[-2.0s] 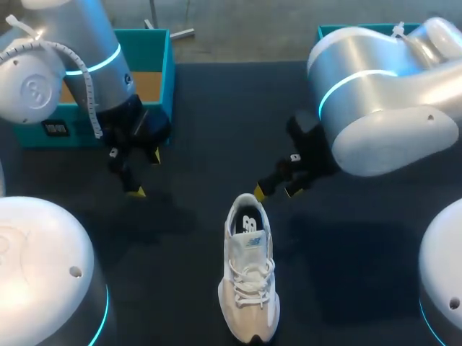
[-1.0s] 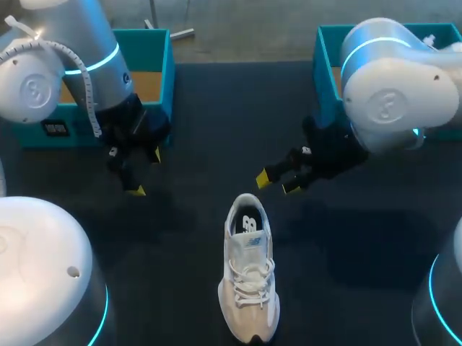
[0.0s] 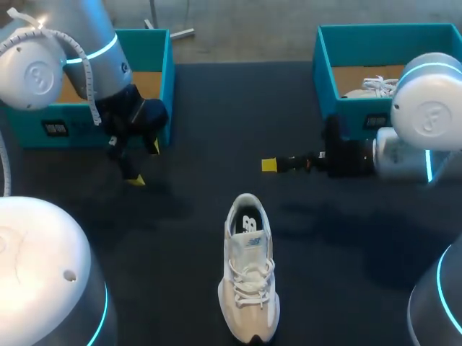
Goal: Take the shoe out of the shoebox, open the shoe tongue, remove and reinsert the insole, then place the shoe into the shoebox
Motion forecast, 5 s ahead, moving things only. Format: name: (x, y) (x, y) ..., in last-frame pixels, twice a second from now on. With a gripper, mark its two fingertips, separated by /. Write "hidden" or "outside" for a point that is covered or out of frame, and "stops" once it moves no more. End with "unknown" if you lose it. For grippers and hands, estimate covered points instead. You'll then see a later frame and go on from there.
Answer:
robot's left gripper: (154, 155)/(141, 182) (158, 150)/(146, 177) (158, 147)/(145, 173) (159, 141)/(147, 167) (161, 134)/(151, 160) (165, 130)/(157, 155) (166, 130)/(158, 154) (166, 129)/(158, 153) (166, 131)/(158, 155) (165, 135)/(157, 159) (160, 138)/(152, 163)
robot's right gripper: (262, 166)/(277, 164) (263, 162)/(278, 156) (269, 163)/(283, 155) (271, 159)/(285, 150) (270, 155)/(286, 146) (268, 162)/(288, 151) (262, 152)/(288, 142) (259, 152)/(291, 145) (261, 154)/(290, 146) (264, 148)/(293, 144) (260, 149)/(282, 144)

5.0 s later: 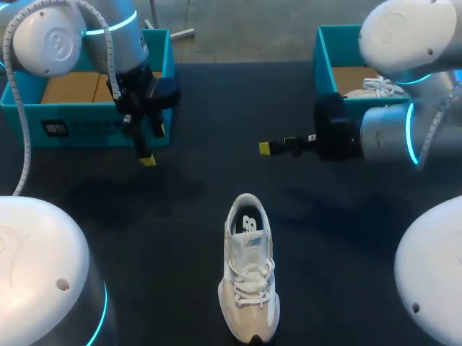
robot's left gripper: (160, 138)/(152, 163) (154, 141)/(146, 167) (151, 145)/(142, 171) (150, 149)/(141, 176) (151, 163)/(142, 190) (148, 170)/(140, 198) (146, 168)/(138, 197) (146, 162)/(138, 190) (144, 153)/(136, 181) (146, 149)/(139, 176) (151, 138)/(144, 164)
robot's right gripper: (260, 149)/(282, 144) (261, 152)/(278, 151) (260, 153)/(275, 154) (252, 172)/(271, 170) (243, 192)/(263, 188) (247, 195)/(269, 184) (243, 201)/(264, 184) (246, 194)/(265, 180) (246, 175)/(259, 167) (251, 163)/(264, 153) (261, 152)/(276, 141)

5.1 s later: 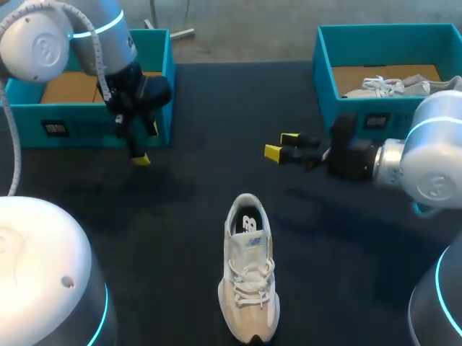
robot's left gripper: (153, 136)/(146, 162) (161, 125)/(156, 150) (154, 108)/(153, 133) (153, 108)/(153, 133) (150, 105)/(150, 129) (149, 107)/(149, 131) (150, 113)/(149, 138) (142, 119)/(142, 145) (133, 118)/(130, 142) (138, 116)/(135, 140) (136, 115)/(134, 139)
robot's right gripper: (265, 150)/(280, 139) (281, 124)/(296, 115) (281, 102)/(296, 95) (282, 97)/(297, 89) (297, 86)/(311, 78) (304, 85)/(311, 79) (309, 96)/(317, 95) (292, 113)/(311, 107) (263, 148)/(293, 137) (245, 165)/(281, 151) (241, 171)/(279, 163)

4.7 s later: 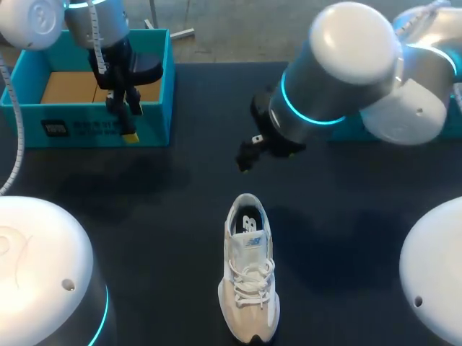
robot's right gripper: (245, 168)/(283, 155) (241, 182)/(269, 177) (244, 201)/(244, 201) (241, 205)/(241, 205) (258, 215)/(258, 215) (259, 217)/(259, 217) (255, 221)/(255, 221) (258, 224)/(258, 224) (260, 228)/(260, 228) (260, 227)/(260, 227) (263, 231)/(263, 231)

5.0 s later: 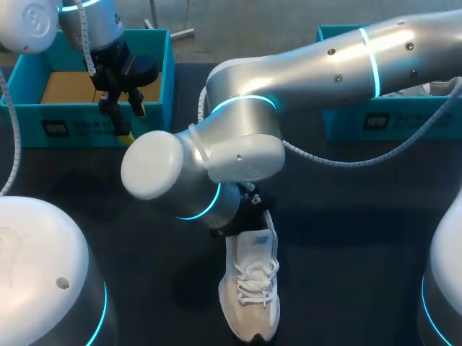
robot's right gripper: (263, 231)/(263, 231) (263, 226)/(263, 226) (263, 229)/(263, 229) (262, 228)/(262, 228) (266, 224)/(266, 224) (259, 222)/(259, 222) (250, 228)/(250, 228) (252, 221)/(252, 221) (254, 226)/(254, 226) (258, 230)/(258, 230) (251, 239)/(253, 239)

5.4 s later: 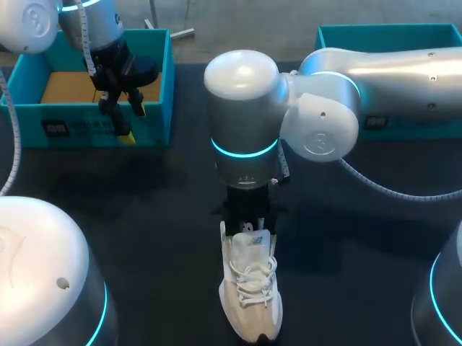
robot's right gripper: (238, 241)/(263, 240) (228, 244)/(270, 243) (229, 245)/(271, 244) (224, 247)/(268, 246) (232, 266)/(273, 264) (245, 256)/(260, 255) (242, 246)/(256, 245) (238, 243)/(253, 242) (236, 243)/(251, 242) (230, 233)/(253, 222) (225, 227)/(253, 199)

